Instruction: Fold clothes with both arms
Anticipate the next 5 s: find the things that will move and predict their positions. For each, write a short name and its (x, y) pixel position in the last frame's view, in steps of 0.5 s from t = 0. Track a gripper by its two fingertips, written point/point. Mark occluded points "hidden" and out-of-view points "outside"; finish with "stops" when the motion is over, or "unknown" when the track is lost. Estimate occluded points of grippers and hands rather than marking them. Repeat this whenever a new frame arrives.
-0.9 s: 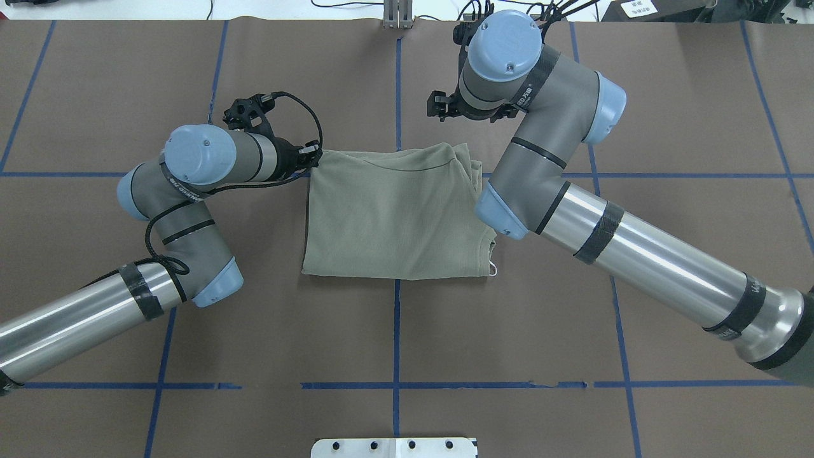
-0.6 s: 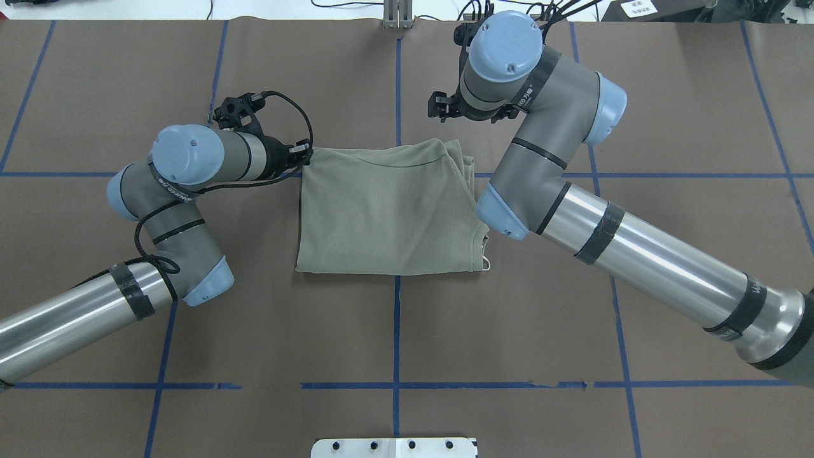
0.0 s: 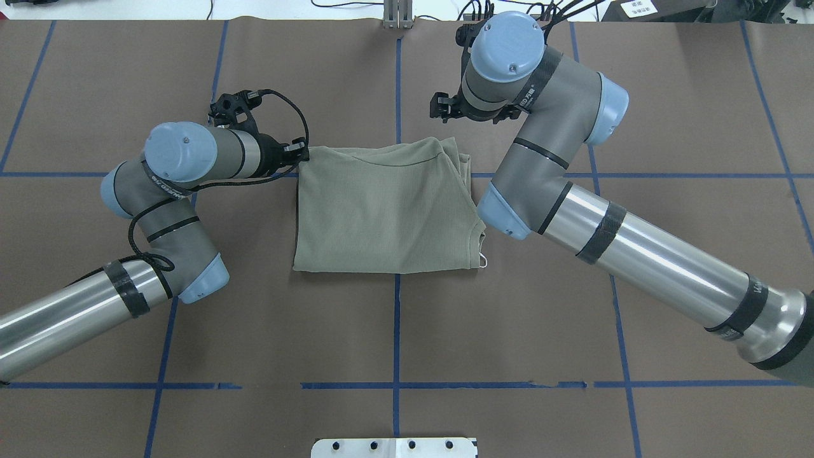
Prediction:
robot's left gripper: (298, 158)/(304, 156) (240, 151)/(278, 144) (123, 129)/(165, 137) outside outside outside outside outside outside stops
robot's right gripper: (446, 118)/(492, 119) (471, 113)/(517, 111) (610, 106)/(654, 93) (783, 124)/outside outside outside outside outside outside outside outside

